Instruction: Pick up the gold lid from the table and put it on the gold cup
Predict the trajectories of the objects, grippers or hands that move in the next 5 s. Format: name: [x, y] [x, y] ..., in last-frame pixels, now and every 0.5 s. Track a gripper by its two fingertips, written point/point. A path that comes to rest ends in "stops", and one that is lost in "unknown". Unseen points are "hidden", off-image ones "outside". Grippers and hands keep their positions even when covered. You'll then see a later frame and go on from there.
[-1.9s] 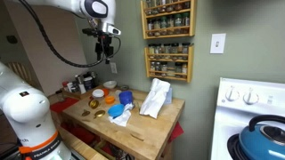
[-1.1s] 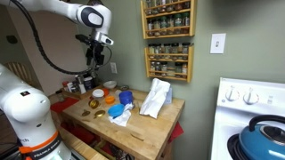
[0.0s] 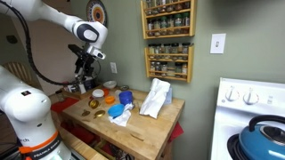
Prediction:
gripper: [84, 81]/[77, 74] [85, 91]/[78, 84] [92, 97]/[84, 90] [92, 102]/[85, 95] [93, 103]/[86, 97] [91, 103]/[88, 101] [90, 102]/[89, 102] [90, 102]/[89, 102] [90, 102]/[89, 102] [89, 105]/[88, 105] [90, 106]/[86, 106]

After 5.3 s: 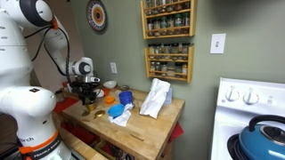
gripper: [91, 105]/[85, 105] [94, 103]/[85, 102] [92, 103]/[89, 103] [92, 102]/[92, 102] [94, 102]/[93, 102] [98, 100]/[92, 99] [105, 97]/[96, 95] [105, 106]/[96, 103] [100, 111]/[91, 107] [100, 111]/[91, 108] [103, 112]/[94, 110]

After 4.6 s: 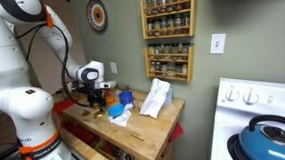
gripper: [101, 111]/[92, 108] [103, 112]/[94, 110] [103, 112]/[94, 110] [104, 113]/[94, 111] [104, 113]/[93, 112] [105, 114]/[94, 113] [106, 114]/[95, 113] [105, 113]/[97, 113] [106, 113]/[98, 112] [107, 111]/[101, 111] [108, 112]/[97, 111]

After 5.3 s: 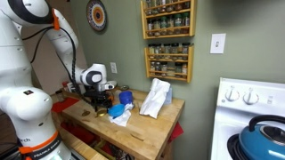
gold lid: [102, 113] [101, 113] [100, 113] [101, 113] [101, 113] [102, 113] [102, 112] [103, 110] [102, 108] [96, 104] [90, 102]
gripper: [108, 112]/[97, 111] [106, 113]/[95, 113] [105, 114]/[95, 113] [106, 113]/[96, 112] [106, 113]/[97, 112] [107, 113]/[98, 112] [108, 113]/[100, 112] [108, 110]/[100, 109] [107, 107]/[99, 107] [101, 103]/[93, 103] [96, 102]/[87, 102]

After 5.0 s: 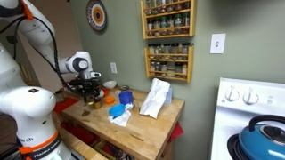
gripper: [96, 102]/[87, 102] [95, 99]/[86, 99] [96, 98]/[87, 99] [98, 99]/[89, 99] [99, 99]/[90, 100] [100, 99]/[91, 100] stops

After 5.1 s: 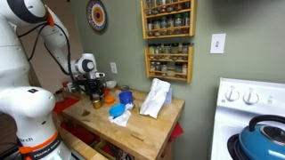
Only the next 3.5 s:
gripper: [101, 100]/[93, 100] [101, 100]/[92, 100] [100, 100]/[92, 101] [101, 100]/[92, 101] [101, 101]/[93, 101] [102, 100]/[92, 100] [102, 99]/[93, 100] [98, 93]/[87, 92]

